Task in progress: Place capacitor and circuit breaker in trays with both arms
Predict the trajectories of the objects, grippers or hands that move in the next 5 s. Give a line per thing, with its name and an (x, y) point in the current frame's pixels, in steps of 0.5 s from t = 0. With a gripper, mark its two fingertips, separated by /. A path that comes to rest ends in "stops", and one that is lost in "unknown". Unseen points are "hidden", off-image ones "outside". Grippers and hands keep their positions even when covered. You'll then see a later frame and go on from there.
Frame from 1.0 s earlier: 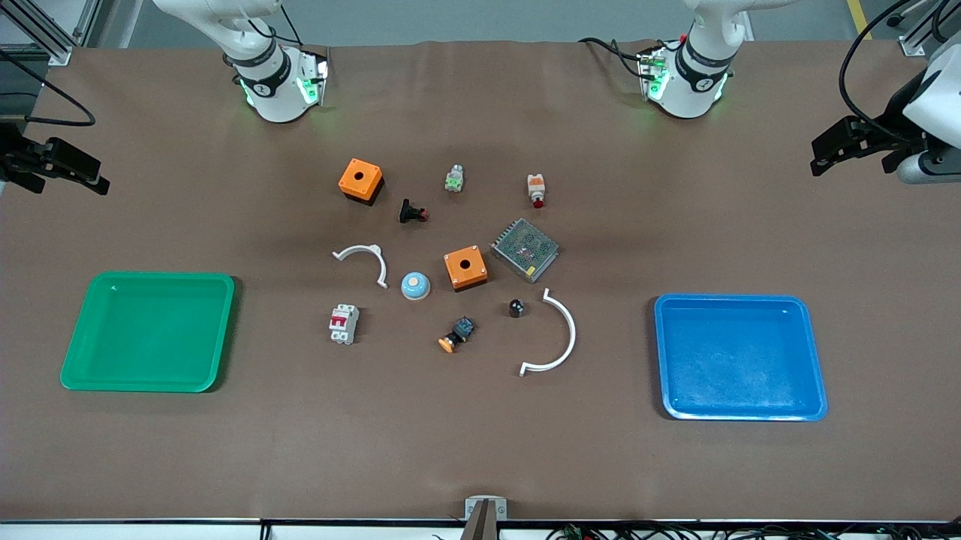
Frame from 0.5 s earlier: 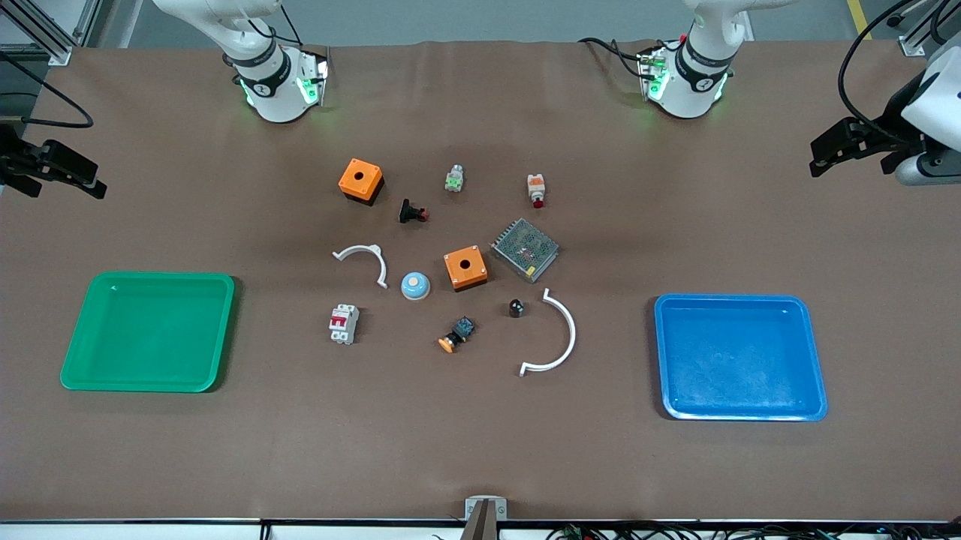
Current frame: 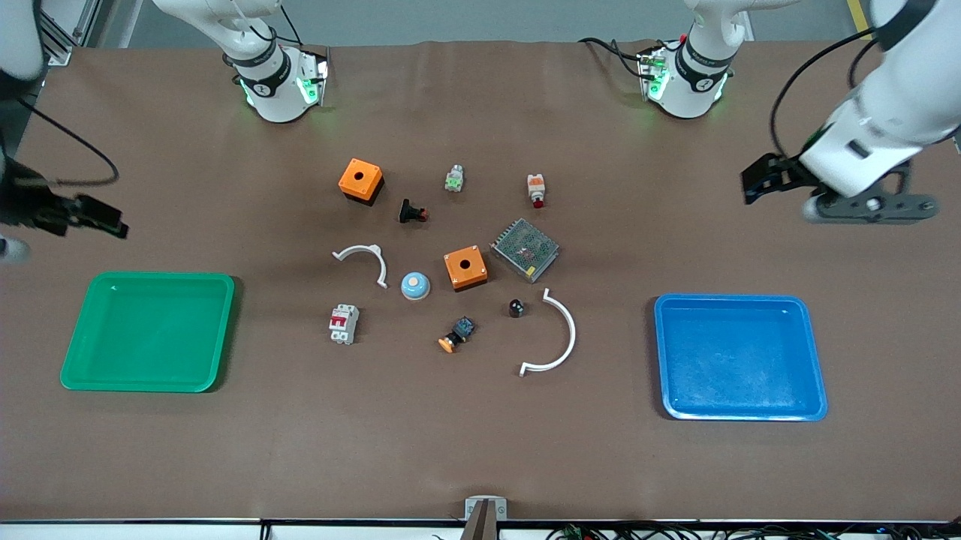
white circuit breaker with red switches: (344, 324) (344, 324) (344, 324) (344, 324) (335, 325) (327, 325) (269, 324) (194, 321) (146, 320) stops
small black capacitor: (515, 307) (515, 307) (515, 307) hidden hidden (497, 301) (538, 317) (595, 337) (661, 354) (729, 360) (742, 359)
robot's left gripper: (748, 199)/(809, 200) (612, 258)/(661, 253) (536, 296)/(576, 285) (507, 306)/(537, 297) (504, 305)/(529, 298) (505, 308)/(527, 301) (510, 311)/(524, 307) (574, 342)/(589, 336) (673, 360)/(688, 354) (734, 361)/(749, 355) (739, 360)/(753, 354)
robot's right gripper: (68, 230)/(124, 232) (158, 283)/(204, 286) (273, 306)/(317, 310) (312, 324)/(352, 328) (322, 328)/(356, 331) (329, 329)/(345, 331) (225, 336)/(244, 338) (137, 326)/(155, 326) (142, 326)/(159, 326) (140, 329)/(162, 329) (103, 334)/(147, 332)

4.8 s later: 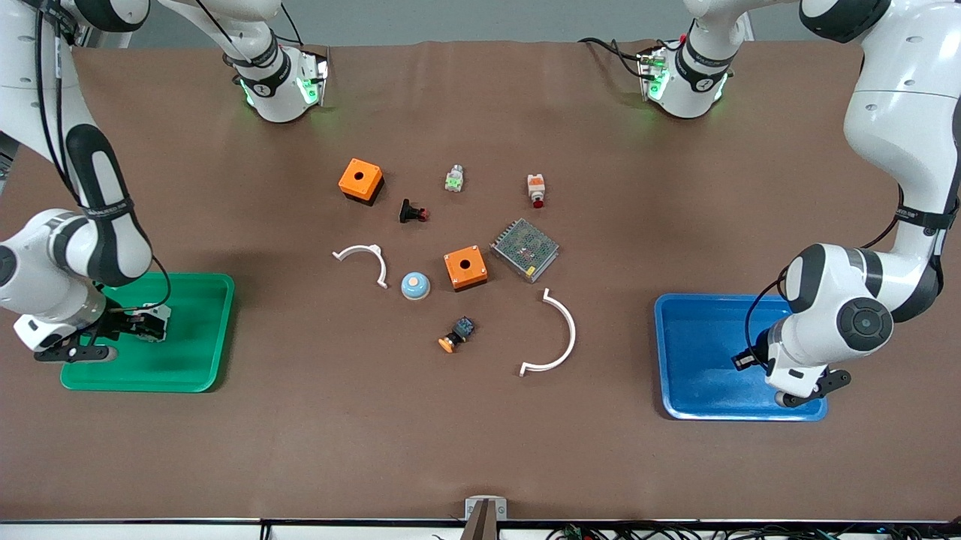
robot's left gripper: (739, 360)/(753, 354) (734, 362)/(757, 352) (761, 363)/(807, 350) (804, 297)/(867, 291) (846, 216)/(915, 213) (837, 179)/(906, 178) (833, 179)/(900, 178) (824, 176)/(889, 176) stops
robot's right gripper: (119, 336)/(158, 335) (87, 326)/(135, 324) (104, 286)/(155, 287) (59, 247)/(116, 248) (54, 247)/(112, 248) (54, 238)/(113, 237) (24, 220)/(85, 220) (27, 189)/(88, 188) (35, 185)/(95, 186) (32, 186)/(92, 187) (24, 185)/(84, 187)

